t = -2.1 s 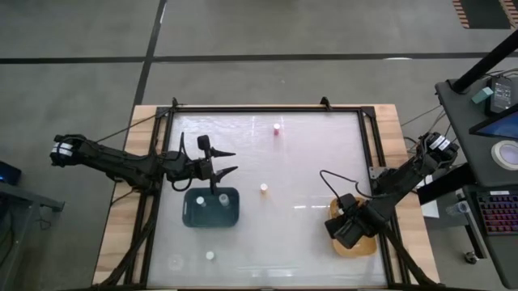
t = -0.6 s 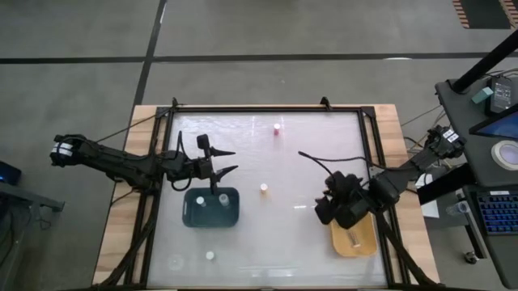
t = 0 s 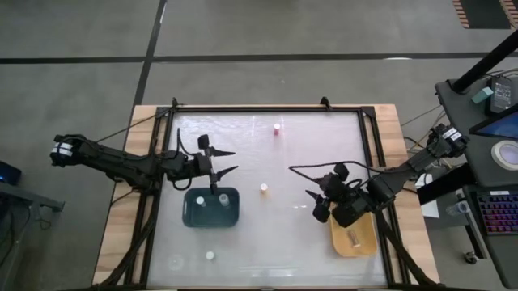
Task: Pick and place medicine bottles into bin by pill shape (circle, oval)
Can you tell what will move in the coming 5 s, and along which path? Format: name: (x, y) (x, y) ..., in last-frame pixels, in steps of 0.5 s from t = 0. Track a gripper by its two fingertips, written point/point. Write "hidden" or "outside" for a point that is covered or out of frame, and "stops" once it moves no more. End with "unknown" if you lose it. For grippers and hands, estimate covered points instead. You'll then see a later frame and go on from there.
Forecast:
robot's left gripper: (236, 154)/(238, 165) (245, 155)/(247, 166) (260, 142)/(263, 152) (278, 130)/(281, 139) (278, 123)/(283, 133) (273, 118)/(281, 128) (272, 118)/(280, 128) (272, 118)/(279, 127) (272, 118)/(279, 127) stops
robot's right gripper: (307, 191)/(311, 181) (302, 179)/(306, 170) (301, 170)/(304, 160) (306, 168)/(310, 158) stops

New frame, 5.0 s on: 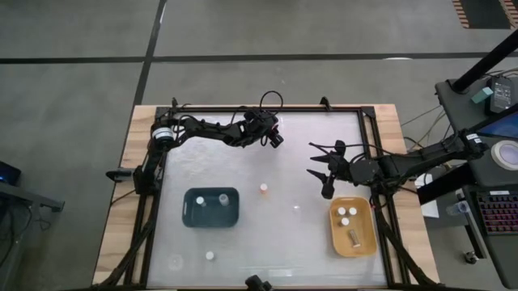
robot's left gripper: (271, 118)/(276, 124) (273, 121)/(278, 127) (274, 122)/(278, 127) (270, 113)/(278, 119) (271, 118)/(280, 122) (270, 121)/(279, 125) (269, 123)/(278, 128) (269, 123)/(278, 127) (272, 124)/(278, 126) (273, 125)/(277, 127) (281, 134)/(284, 138)

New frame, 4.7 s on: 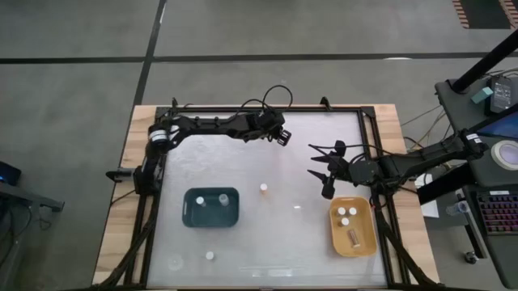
white-capped bottle of pink pills: hidden hidden (299, 165) (306, 170) (306, 170) (306, 171) (311, 179) (323, 197) (330, 209) hidden hidden
robot's left gripper: (275, 124)/(279, 126) (288, 147)/(290, 152) (301, 160)/(303, 165) (305, 164)/(307, 169) (305, 164)/(307, 169) (298, 159)/(301, 172) (277, 174)/(277, 189) (262, 174)/(262, 188) (253, 173)/(253, 187) stops
robot's right gripper: (308, 169)/(311, 159) (309, 170)/(312, 160) (308, 173)/(310, 162) (305, 174)/(307, 163) (305, 171)/(306, 166) (305, 171)/(306, 166) (306, 188)/(306, 184) (317, 212)/(319, 209) (348, 243)/(352, 240) (365, 235)/(370, 233) (365, 233)/(370, 232)

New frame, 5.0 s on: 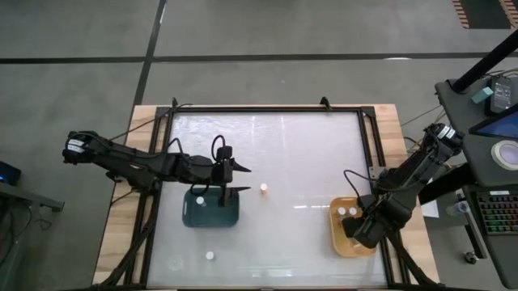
robot's left gripper: (251, 172)/(250, 186) (251, 172)/(250, 186) (251, 172)/(250, 186) (251, 172)/(250, 186) (252, 174)/(251, 188) (251, 175)/(250, 189) (239, 169)/(239, 184) (225, 165)/(225, 179) (218, 163)/(218, 177) stops
robot's right gripper: (365, 233)/(370, 232) (362, 234)/(372, 232) (354, 234)/(363, 231) (338, 219)/(346, 216) (320, 194)/(326, 188) (292, 185)/(296, 178) (280, 182)/(284, 176) (257, 191)/(260, 184) (261, 192)/(264, 185) (262, 191)/(266, 178) (261, 191)/(266, 178)

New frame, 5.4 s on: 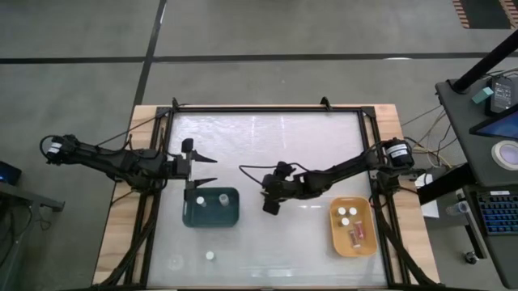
white-capped bottle of orange pills: (264, 189) (264, 189) (264, 189) (285, 199) (306, 210) (327, 220) (343, 217) (352, 223) stops
robot's left gripper: (218, 163)/(218, 177) (218, 162)/(218, 177) (218, 162)/(218, 177) (218, 162)/(218, 177) (219, 163)/(219, 178) (222, 163)/(222, 178) (229, 161)/(229, 177) (237, 162)/(238, 177) stops
robot's right gripper: (260, 191)/(265, 179) (260, 189)/(263, 181) (261, 188)/(262, 183) (262, 187)/(264, 182) (287, 202)/(290, 196) (323, 218)/(325, 213) (346, 229)/(347, 223) (354, 230)/(356, 223) (353, 225)/(354, 219) stops

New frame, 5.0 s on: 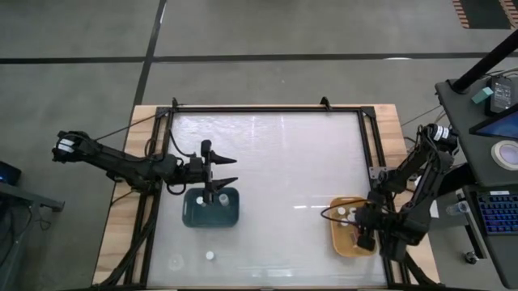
robot's left gripper: (237, 162)/(238, 177) (241, 165)/(242, 180) (244, 168)/(244, 182) (244, 168)/(245, 183) (244, 168)/(245, 183) (244, 168)/(245, 182) (244, 170)/(245, 183) (244, 175)/(244, 187) (254, 204)/(253, 219) (243, 227)/(241, 243) (200, 246)/(200, 262)
robot's right gripper: (352, 225)/(354, 215) (340, 225)/(342, 216) (321, 210)/(323, 205) (301, 203)/(302, 200) (285, 193)/(285, 190) (284, 181)/(284, 177) (291, 180)/(291, 176) (302, 175)/(303, 172) stops

